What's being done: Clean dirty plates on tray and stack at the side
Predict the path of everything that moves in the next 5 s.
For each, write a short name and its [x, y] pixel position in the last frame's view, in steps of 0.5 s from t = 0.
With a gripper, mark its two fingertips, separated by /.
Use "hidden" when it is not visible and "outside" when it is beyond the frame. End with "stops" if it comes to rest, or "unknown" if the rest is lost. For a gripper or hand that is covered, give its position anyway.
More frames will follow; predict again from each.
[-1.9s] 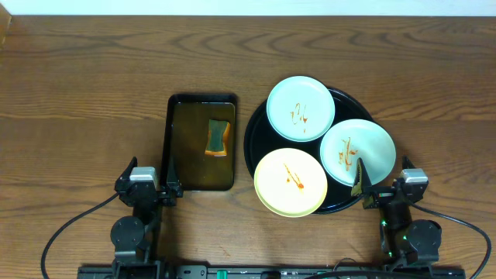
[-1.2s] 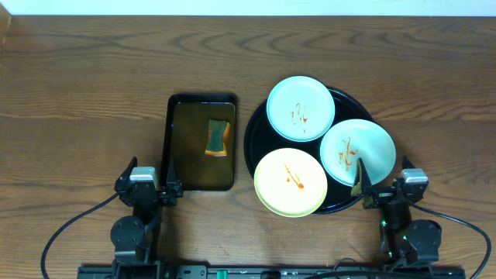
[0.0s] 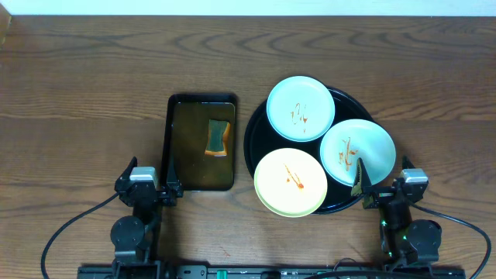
robot's left gripper: [137, 159]/[171, 158] [137, 160]/[171, 159] [138, 158]/[171, 156] [138, 155]/[172, 153] [144, 145]/[178, 142] [171, 121]/[201, 122] [197, 129]/[224, 132] [196, 130]/[221, 133] [197, 129]/[221, 132] [200, 135]/[221, 137] [212, 139]/[222, 141]
robot's right gripper: [360, 159]/[401, 158] [359, 160]/[400, 158] [358, 164]/[399, 163] [355, 164]/[396, 165] [342, 167]/[377, 166] [326, 177]/[348, 179] [321, 186]/[336, 189] [321, 189]/[323, 189] [321, 188]/[321, 188] stops

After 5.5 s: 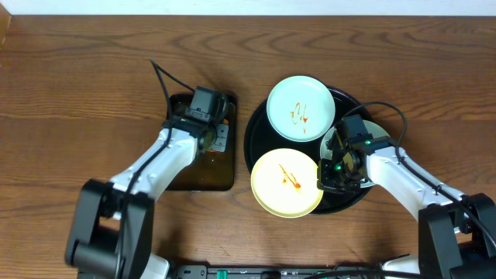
orange and green sponge: [216, 136] [208, 150] [208, 150] [210, 148] [214, 139] [220, 137] [228, 143] [231, 144] [227, 117] [222, 93] [221, 90]
black rectangular water pan: [199, 142] [199, 142] [199, 142] [199, 142] [199, 142] [202, 142] [207, 142] stops
robot's left gripper: [211, 135]/[213, 135] [200, 142]/[215, 144] [198, 149]/[215, 151] [206, 149]/[208, 150] [212, 135]/[213, 135] [215, 142]/[217, 142] [230, 146]/[231, 146] [235, 145]/[237, 146] [224, 120]/[226, 120] [216, 100]/[218, 100] [214, 98]/[216, 98]

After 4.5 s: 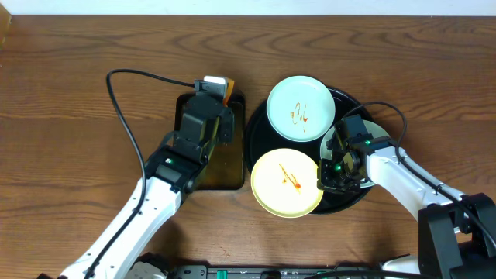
orange and green sponge: [222, 93] [221, 90] [221, 90] [219, 103] [223, 135] [227, 141] [237, 132] [278, 158] [302, 182] [305, 184] [305, 186]
robot's left gripper: [216, 100]/[218, 100] [214, 98]/[216, 98] [214, 98]/[216, 98] [212, 110]/[213, 111] [217, 142]/[218, 142] [220, 145]/[221, 145] [230, 138]/[231, 138] [275, 161]/[276, 161] [300, 184]/[301, 184] [304, 186]/[306, 186] [303, 188]/[304, 188]

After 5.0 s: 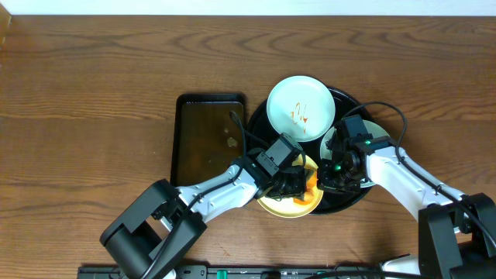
orange and green sponge: [305, 186] [293, 170] [277, 160] [252, 140] [234, 137] [220, 135] stops
yellow plate: [289, 184] [288, 183] [287, 183] [288, 183] [288, 183] [287, 182] [300, 184] [314, 180] [319, 164] [326, 145] [317, 133]
robot's left gripper: [303, 188]/[304, 188] [288, 171]/[289, 171] [268, 160]/[270, 160] [244, 143]/[245, 143] [216, 138]/[217, 138] stops
robot's right gripper: [320, 187]/[320, 187] [320, 188]/[320, 188] [320, 188]/[320, 188] [320, 188]/[320, 188] [319, 188]/[324, 189] [319, 185]/[319, 185] [335, 183]/[335, 183] [349, 177]/[349, 177] [354, 160]/[354, 160] [361, 140]/[361, 140] [340, 121]/[340, 121]

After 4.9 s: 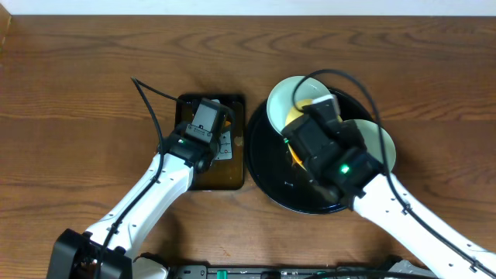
yellow plate: [316, 134] [319, 128] [319, 127] [338, 120] [361, 112] [393, 108] [427, 123] [429, 141] [421, 149] stops
robot's right gripper: [343, 124]/[343, 124] [342, 116]/[342, 116] [342, 116]/[342, 116] [342, 113]/[342, 113] [364, 108]/[364, 108] [438, 118]/[438, 118] [477, 147]/[477, 147] [464, 158]/[464, 158] [427, 144]/[440, 155] [387, 155]/[398, 162] [381, 166]/[381, 166]

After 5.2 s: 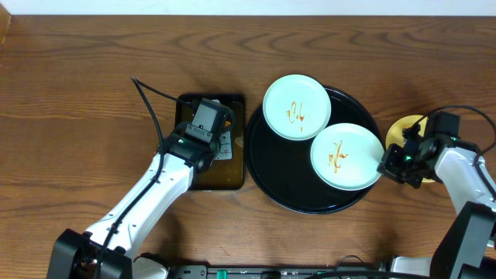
orange and green sponge: [220, 135] [220, 135] [239, 140] [284, 164] [306, 178] [308, 176] [306, 167] [303, 158] [303, 155] [300, 159] [291, 159]
light blue plate: [347, 157] [324, 157] [304, 172] [303, 173] [304, 174] [303, 173] [299, 170] stops
light blue plate: [297, 107] [297, 107] [297, 107] [297, 107] [297, 107] [301, 106] [308, 105] [314, 104] stops
robot's left gripper: [215, 140]/[216, 140] [215, 140]/[216, 140] [236, 144]/[237, 144] [289, 167]/[290, 168] [303, 186]/[304, 187] [295, 178]/[297, 179] [284, 167]/[286, 168] [292, 156]/[293, 156] [299, 154]/[300, 154] [290, 159]/[291, 159] [274, 168]/[276, 169]
robot's right gripper: [379, 169]/[379, 169] [358, 164]/[358, 164] [338, 175]/[338, 175] [336, 177]/[336, 177] [338, 182]/[338, 182] [339, 185]/[339, 185] [339, 186]/[339, 186] [325, 172]/[335, 175] [325, 176]/[331, 178] stops

